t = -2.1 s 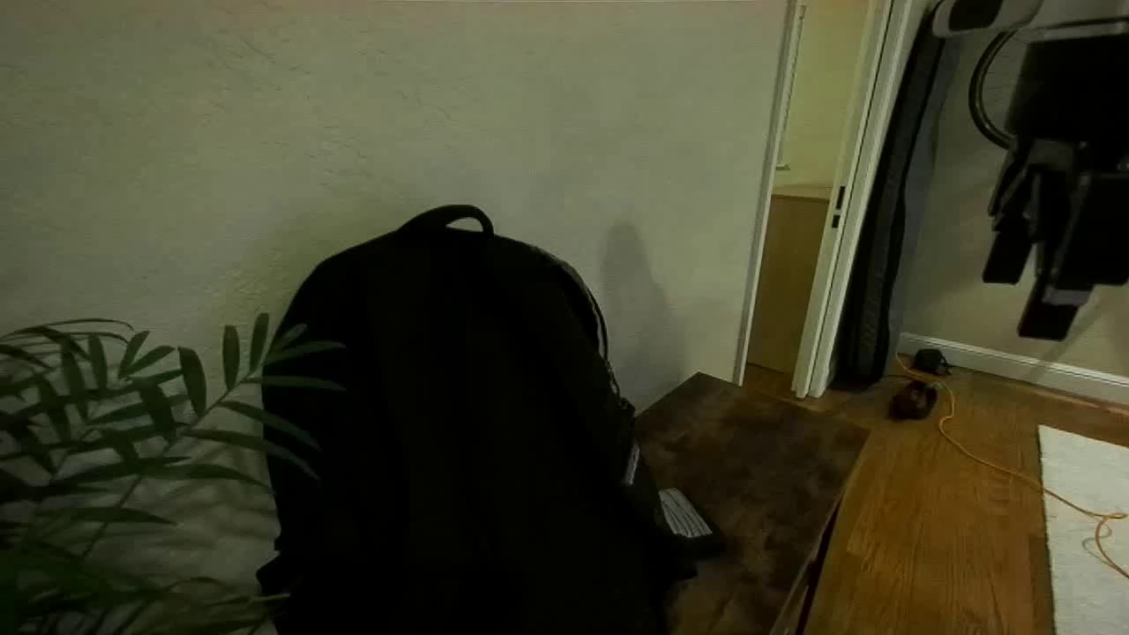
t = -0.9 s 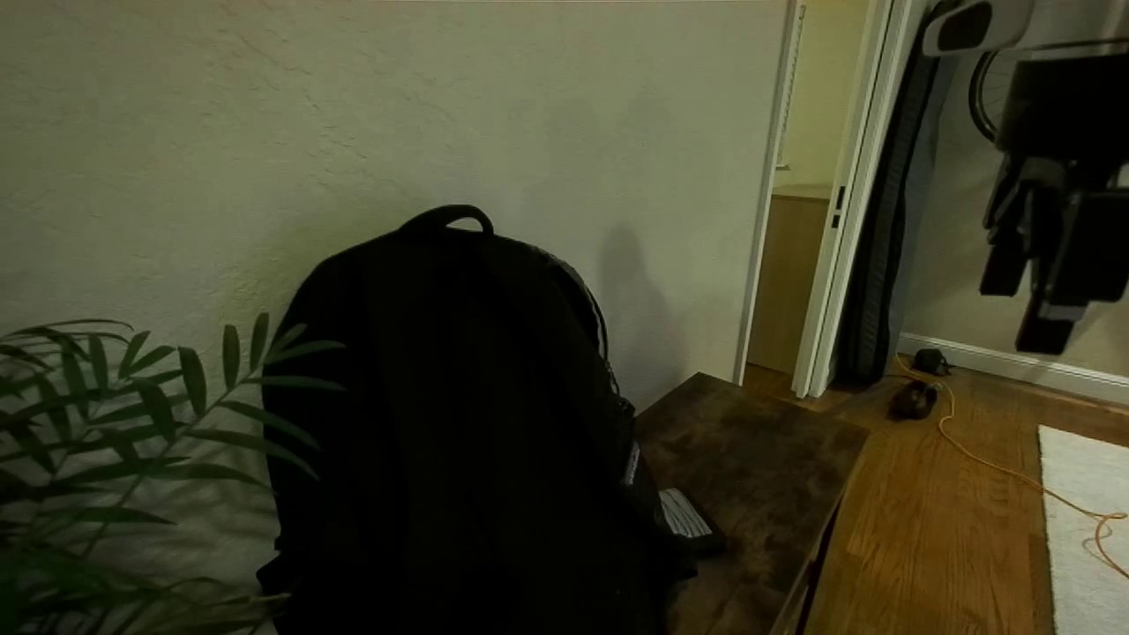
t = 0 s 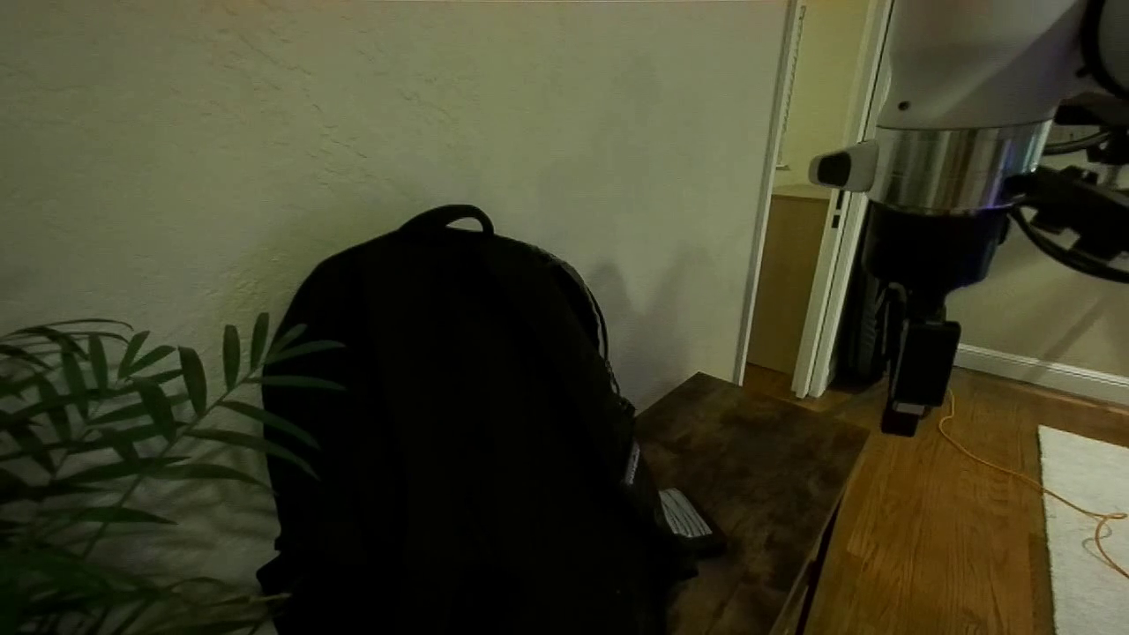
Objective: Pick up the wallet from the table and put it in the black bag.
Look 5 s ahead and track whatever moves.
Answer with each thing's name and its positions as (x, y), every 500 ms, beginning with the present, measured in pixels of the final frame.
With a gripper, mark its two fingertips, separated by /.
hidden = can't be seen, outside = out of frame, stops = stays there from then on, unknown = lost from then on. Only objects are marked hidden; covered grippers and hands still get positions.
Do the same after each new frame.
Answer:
gripper: (878, 367)/(891, 425) (874, 368)/(886, 426) (834, 405)/(826, 461) (802, 427)/(779, 476) (799, 429)/(777, 478) (780, 439)/(747, 484) (746, 448)/(697, 485) (735, 465)/(683, 495) (714, 477)/(658, 499) (701, 482)/(644, 501) (695, 502)/(638, 522)

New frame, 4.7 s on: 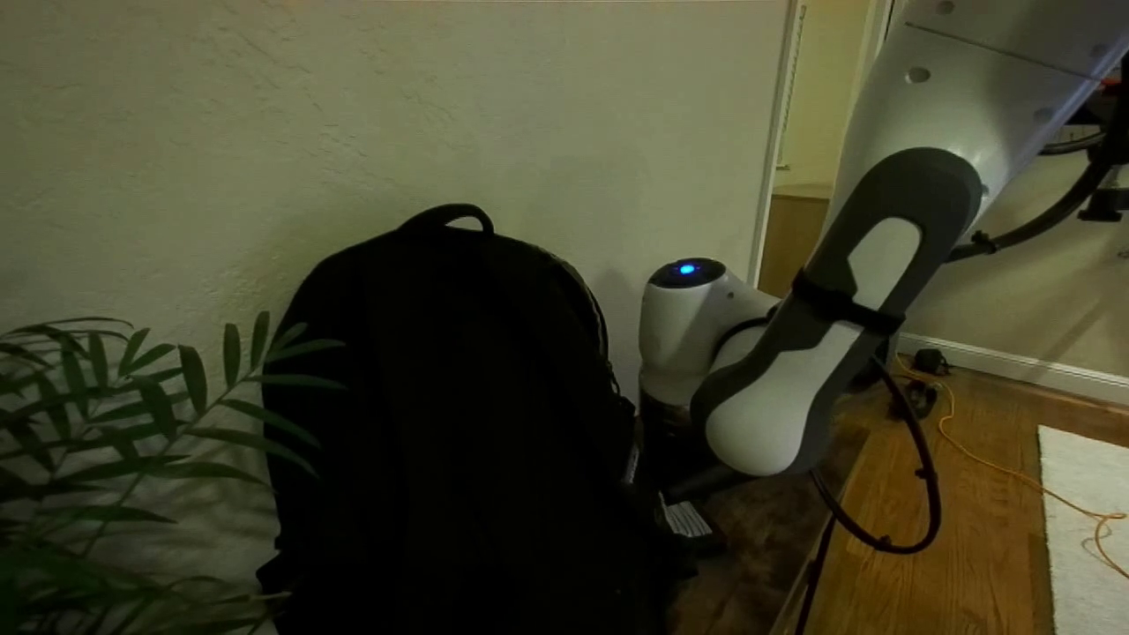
black wallet with white label: (681, 524) (681, 524) (679, 523) (678, 521) (673, 500) (662, 466) (672, 465) (669, 464) (672, 461) (691, 460) (702, 465)
gripper: (697, 496)/(639, 515) (695, 501)/(641, 523) (677, 504)/(644, 519) (655, 502)/(646, 506) (651, 495)/(645, 499) (641, 450)/(634, 452) (665, 448)/(658, 449) (668, 456)/(661, 456) (672, 431)/(666, 429) (704, 435)/(698, 433) (715, 437)/(708, 436)

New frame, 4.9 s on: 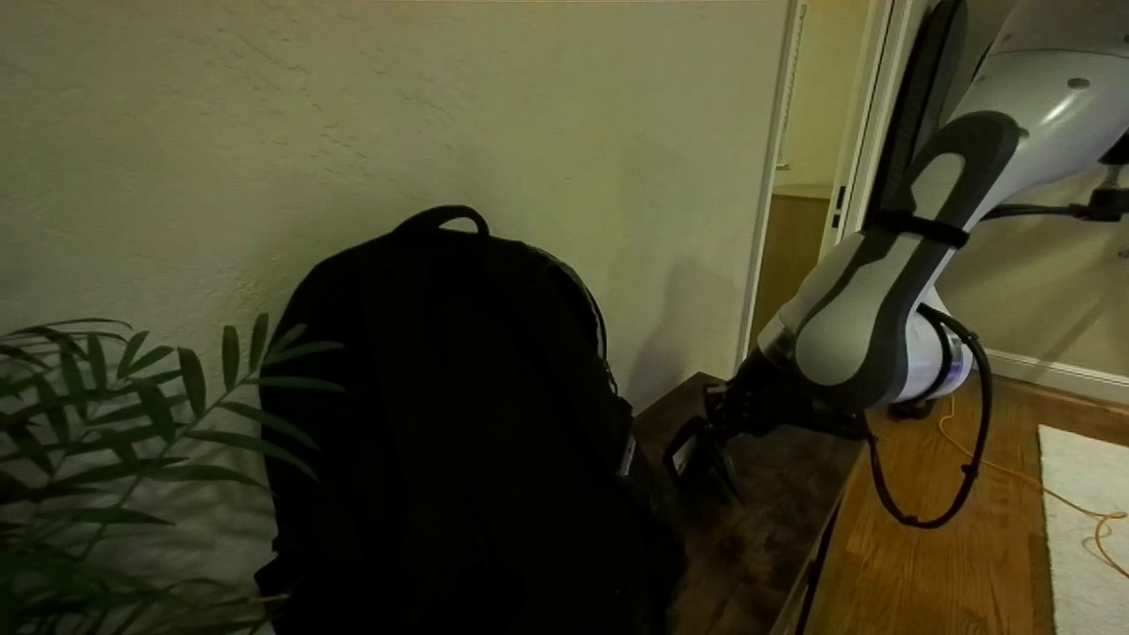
gripper: (715, 439)/(709, 437) (712, 433)/(706, 432) (721, 433)/(714, 432) (736, 430)/(712, 425) (750, 416)/(703, 405) (770, 446)/(717, 441) (763, 445)/(710, 453) (753, 430)/(702, 448) (754, 428)/(702, 447) (731, 421)/(682, 440) (708, 414)/(661, 434)

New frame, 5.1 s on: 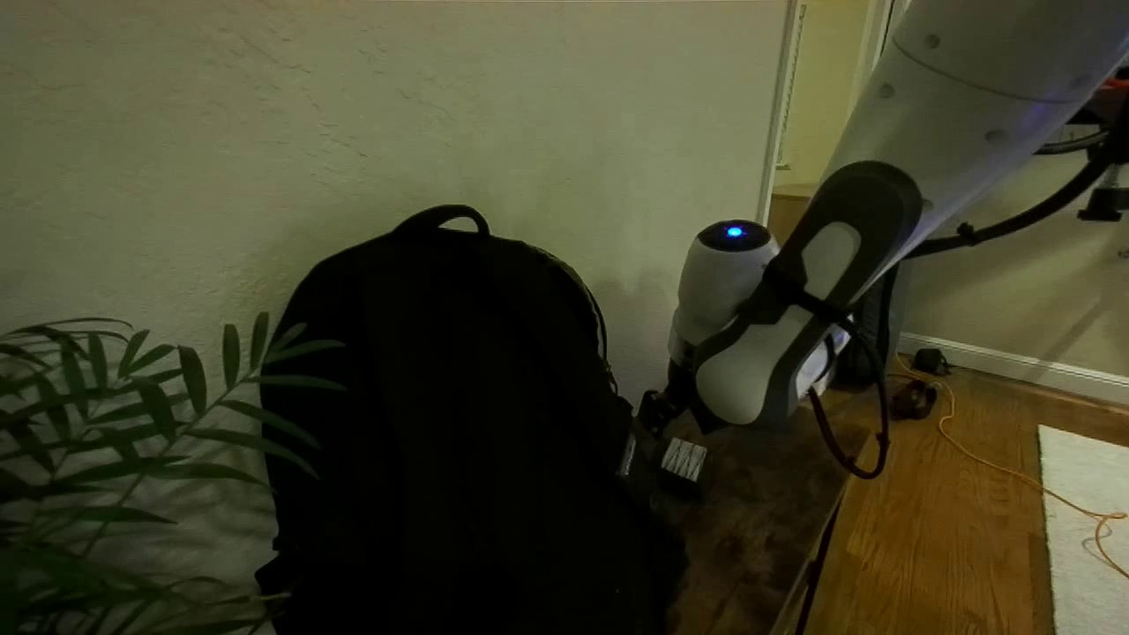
black wallet with white label: (681, 467) (681, 467) (681, 467) (681, 467) (681, 467) (681, 467) (684, 467) (693, 466) (703, 468) (714, 469) (723, 470)
gripper: (704, 413)/(657, 433) (695, 407)/(652, 429) (683, 407)/(642, 430) (677, 427)/(638, 451) (665, 429)/(629, 456) (667, 425)/(633, 454) (675, 429)/(643, 460) (693, 434)/(662, 466) (705, 440)/(677, 476) (719, 440)/(698, 480) (737, 433)/(721, 475)

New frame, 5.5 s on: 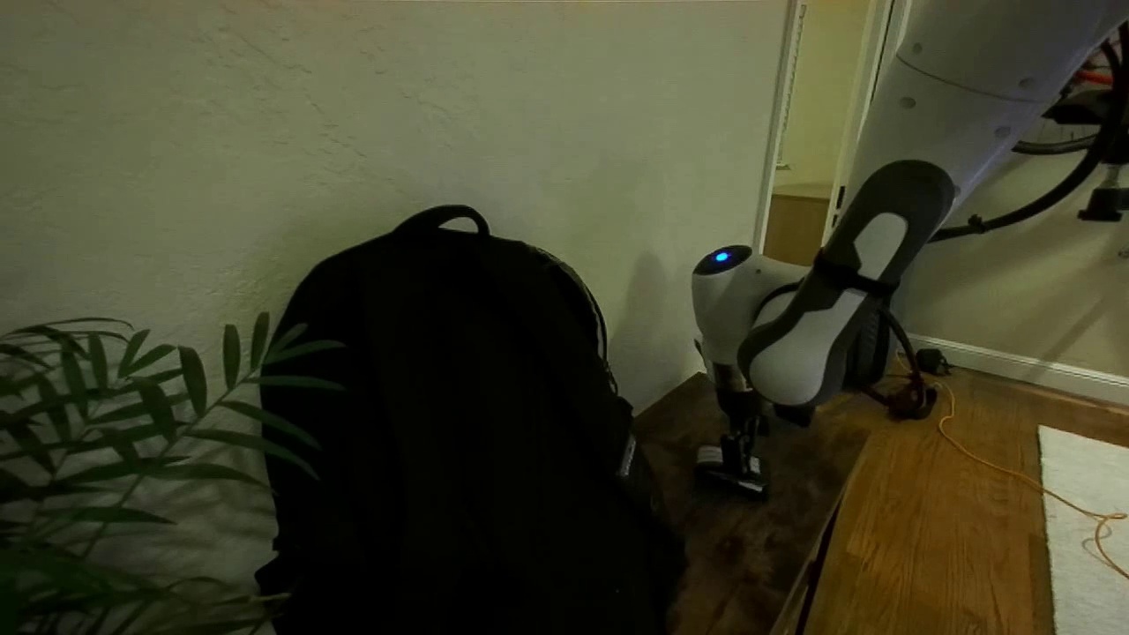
black wallet with white label: (730, 471) (733, 471) (734, 471) (734, 471) (735, 471) (736, 471) (733, 469) (728, 466) (714, 470) stops
gripper: (759, 433)/(743, 474) (760, 437)/(742, 477) (755, 449)/(737, 489) (751, 443)/(736, 482) (755, 443)/(742, 482) (752, 442)/(741, 481) (749, 456)/(743, 478) (736, 461)/(735, 465) (734, 462)/(733, 464) (707, 467)/(706, 469) (714, 453)/(713, 454)

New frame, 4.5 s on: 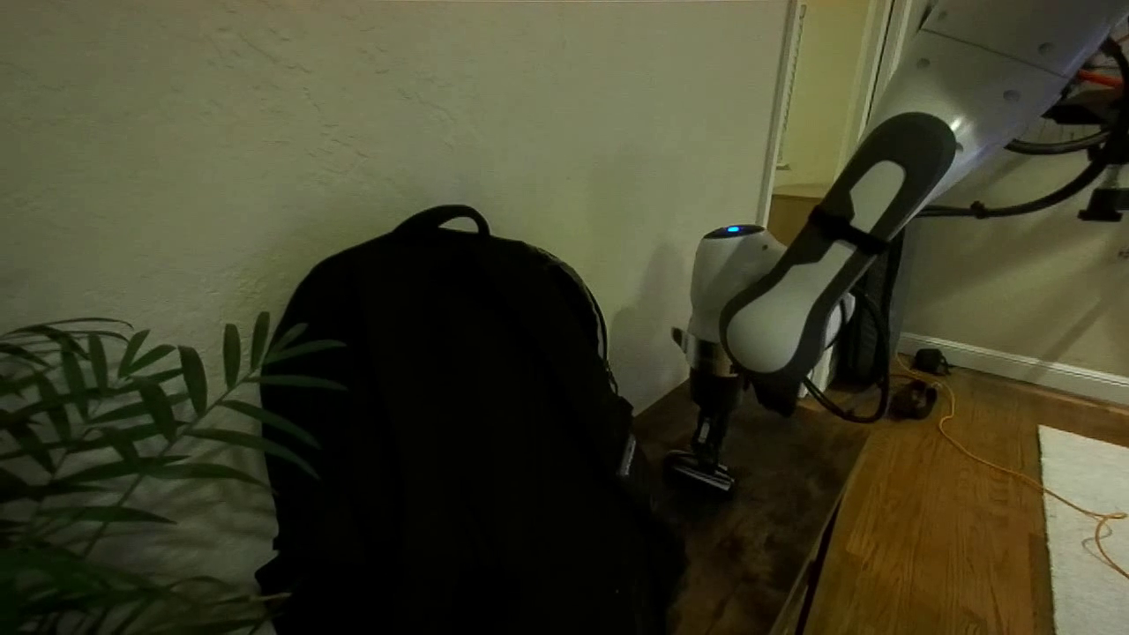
black wallet with white label: (700, 474) (706, 470) (711, 466) (716, 462) (710, 460) stops
gripper: (708, 466)/(707, 468) (712, 454)/(711, 455) (732, 449)/(731, 450) (727, 450)/(726, 450) (715, 445)/(714, 445) (720, 453)/(717, 453) (721, 446)/(720, 446) (725, 438)/(717, 440) (715, 421)/(698, 427) (705, 399)/(684, 410) (712, 395)/(680, 414)

